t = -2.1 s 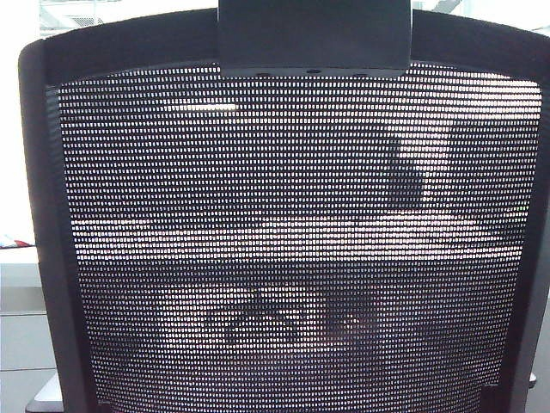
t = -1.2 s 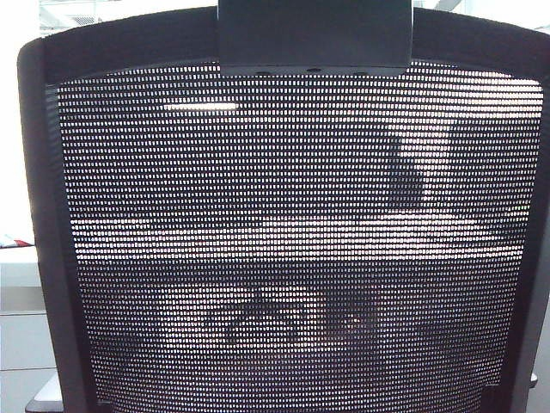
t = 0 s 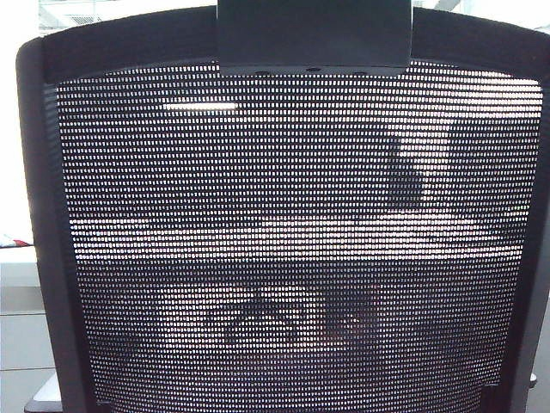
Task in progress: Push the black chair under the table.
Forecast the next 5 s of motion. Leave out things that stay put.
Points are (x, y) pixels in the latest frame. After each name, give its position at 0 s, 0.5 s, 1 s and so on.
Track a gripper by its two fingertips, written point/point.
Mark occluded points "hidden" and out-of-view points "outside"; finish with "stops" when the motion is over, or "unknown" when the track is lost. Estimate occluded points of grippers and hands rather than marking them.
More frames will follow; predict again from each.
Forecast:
black mesh office chair: (290, 219) (290, 219) (290, 220) (290, 221) (290, 221) (289, 223) (286, 225) (288, 227) (294, 228) stops
robot's left gripper: outside (35, 81)/(35, 81) (75, 105)/(75, 105) (68, 116)/(68, 116) (73, 120)/(73, 120) (86, 127)/(86, 127) (101, 134)/(101, 134) (121, 159)/(121, 159) (132, 156)/(132, 156) (143, 152)/(143, 152) (156, 148)/(156, 148)
robot's right gripper: outside outside (535, 78)/(535, 78) (519, 104)/(519, 104) (508, 108)/(508, 108) (485, 128)/(485, 128) (467, 132)/(467, 132) (451, 145)/(451, 145) (427, 140)/(427, 140) (421, 151)/(421, 151) (413, 160)/(413, 160)

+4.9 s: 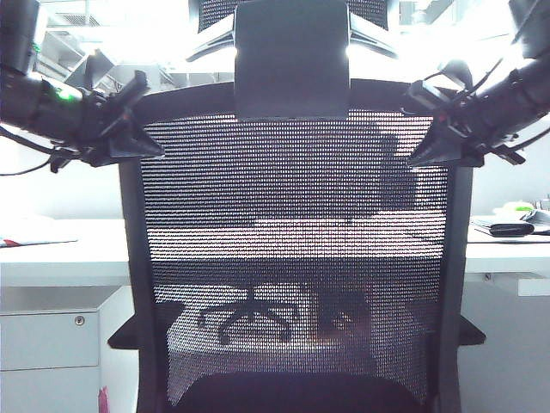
black mesh office chair: (296, 231) (293, 231) (285, 231) (277, 231) (280, 231) (286, 231) stops
robot's left gripper: (155, 151)/(155, 151) (160, 141)/(160, 141) (173, 143)/(173, 143) (174, 144)/(174, 144) (159, 119)/(159, 119) (122, 40)/(122, 40) outside outside outside outside outside
robot's right gripper: (415, 162)/(415, 162) (405, 158)/(405, 158) (392, 164)/(392, 164) (382, 163)/(382, 163) (392, 136)/(392, 136) (431, 97)/(431, 97) outside outside stops

